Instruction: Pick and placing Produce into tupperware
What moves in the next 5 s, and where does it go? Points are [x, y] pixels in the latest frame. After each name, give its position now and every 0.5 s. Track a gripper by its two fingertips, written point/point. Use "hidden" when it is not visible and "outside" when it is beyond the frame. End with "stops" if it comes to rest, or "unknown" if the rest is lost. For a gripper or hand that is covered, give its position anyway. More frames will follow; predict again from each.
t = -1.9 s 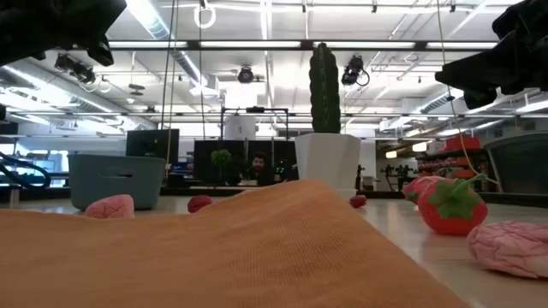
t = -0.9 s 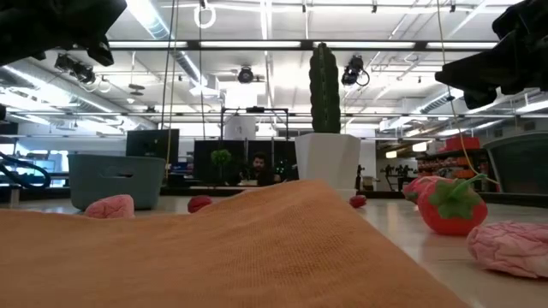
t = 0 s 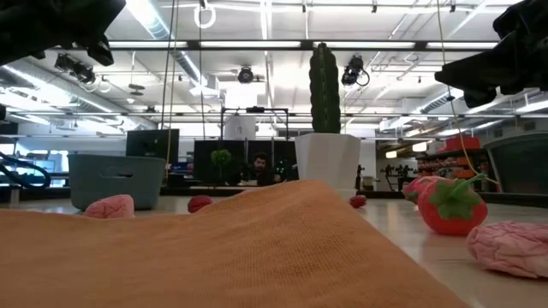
pink toy dragon fruit: [426, 191] [426, 191] [426, 191] [426, 191] [426, 191] [427, 191] [430, 191] [382, 137] [335, 84] [218, 75] [143, 101]
robot's left gripper: [124, 0]/outside outside outside outside outside outside outside outside outside outside outside
robot's right gripper: [443, 71]/[435, 77] [447, 31]/[438, 38] outside [426, 86]/[406, 85] [440, 151]/[416, 151] [447, 178]/[423, 180] [457, 209]/[430, 208] [445, 195]/[423, 195] [323, 92]/[316, 96] [195, 78]/[199, 82] [121, 107]/[131, 112]

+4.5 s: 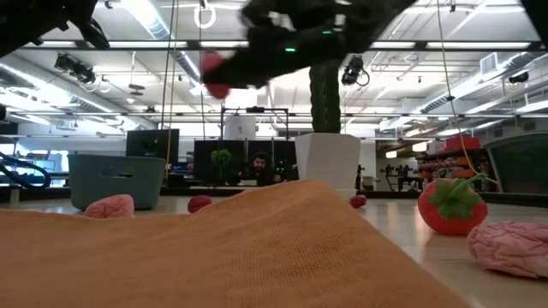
pink toy dragon fruit: [218, 75] [143, 101] [136, 120] [129, 138] [122, 169] [120, 182] stops
robot's right gripper: [195, 78]/[199, 82] [121, 107]/[131, 112] [110, 153]/[122, 152] [111, 153]/[123, 152] [110, 148]/[123, 147] [133, 149]/[145, 147] [282, 172]/[277, 173] [285, 198]/[279, 194] [280, 211]/[276, 207] [261, 193]/[261, 191] [168, 88]/[170, 91]

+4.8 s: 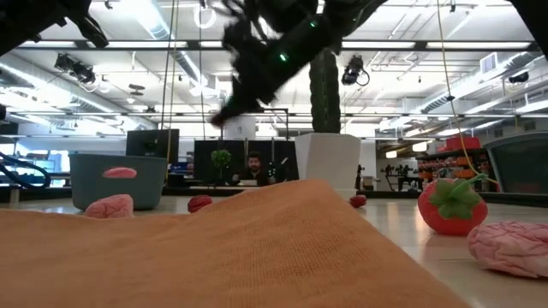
pale pink toy produce: [252, 198] [252, 198] [252, 198] [252, 198] [252, 198] [230, 177] [194, 142] [158, 107] [149, 104] [147, 128] [148, 147]
robot's right gripper: [210, 119]/[212, 119] [131, 125]/[134, 126] [140, 142]/[148, 143] [227, 154]/[230, 154] [247, 201]/[249, 198] [241, 202]/[243, 199] [198, 155]/[202, 155] [146, 102]/[150, 106] [143, 99]/[147, 103] [137, 135]/[142, 136] [136, 143]/[144, 145]

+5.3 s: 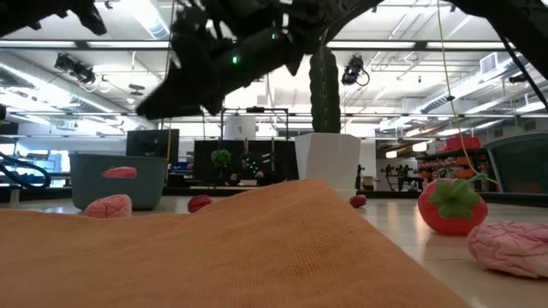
red toy strawberry: hidden hidden hidden hidden hidden hidden [33, 173] [98, 117] [141, 119] [152, 131] [133, 163]
robot's left gripper: outside [80, 27]/[69, 3] outside outside outside outside outside [83, 109]/[83, 109] [122, 126]/[122, 126] [129, 136]/[129, 136] [110, 169]/[110, 170]
robot's right gripper: [138, 110]/[146, 115] [156, 125]/[161, 127] [210, 118]/[210, 116] [276, 59]/[276, 59] [302, 6]/[304, 10] [302, 9]/[304, 13] [302, 9]/[304, 13] [302, 9]/[304, 13] [307, 14]/[308, 18] [329, 32]/[330, 36] [330, 33]/[331, 37]

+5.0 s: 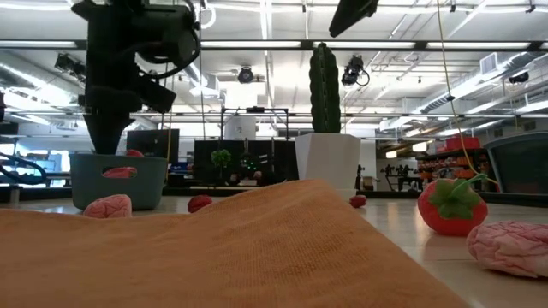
pink toy dragon fruit: [120, 182] [120, 182] [120, 182] [120, 182] [120, 182] [120, 182] [120, 182] [120, 182] [120, 181] [123, 182] [139, 183]
dark red wrinkled toy fruit: [358, 201] [358, 201] [358, 201] [358, 201] [358, 201] [358, 201] [342, 169] [268, 122] hidden hidden hidden
gray-blue plastic bin: [118, 182] [118, 182] [118, 182] [118, 182] [118, 182] [118, 182] [118, 182] [118, 182] [118, 181] [122, 181] [138, 183]
robot's left gripper: [110, 169]/[110, 170] [114, 177]/[114, 178] [195, 101]/[199, 95] [214, 93]/[217, 86] [217, 98]/[219, 93] [223, 95]/[225, 90] [223, 95]/[225, 91] [245, 36]/[247, 35] outside outside [222, 8]/[223, 7]
robot's right gripper: [330, 33]/[331, 37] [330, 33]/[331, 37] [342, 70]/[342, 74] [350, 144]/[346, 146] [357, 180]/[353, 179] [357, 210]/[355, 207] [352, 201]/[352, 200] [276, 108]/[276, 110] [142, 128]/[145, 130] [131, 147]/[135, 146] [197, 162]/[198, 162]

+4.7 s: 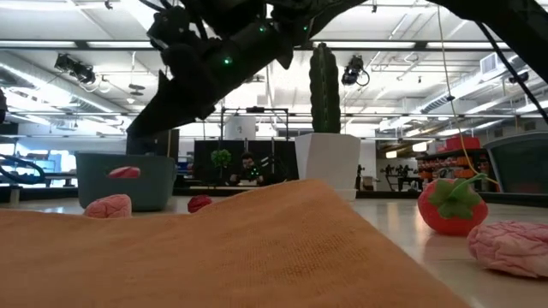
pink toy dragon fruit: [126, 182] [147, 183] [160, 183] stops
dark red wrinkled toy fruit: [200, 204] [200, 204] [200, 204] [196, 205] [189, 205] [189, 205] [189, 205] [189, 205] [204, 166] hidden hidden
gray-blue plastic bin: [125, 182] [146, 183] [158, 183] stops
robot's left gripper: [230, 2]/[231, 1] [213, 12]/[214, 12] [201, 17]/[202, 17] stops
robot's right gripper: [131, 132]/[136, 133] [234, 161]/[232, 163] [222, 151]/[221, 157] [215, 194]/[221, 193] [205, 189]/[212, 191] [184, 176]/[192, 181] [181, 196]/[191, 198] [196, 206]/[197, 206] [209, 172]/[209, 172] [165, 129]/[165, 129] [152, 121]/[154, 121]

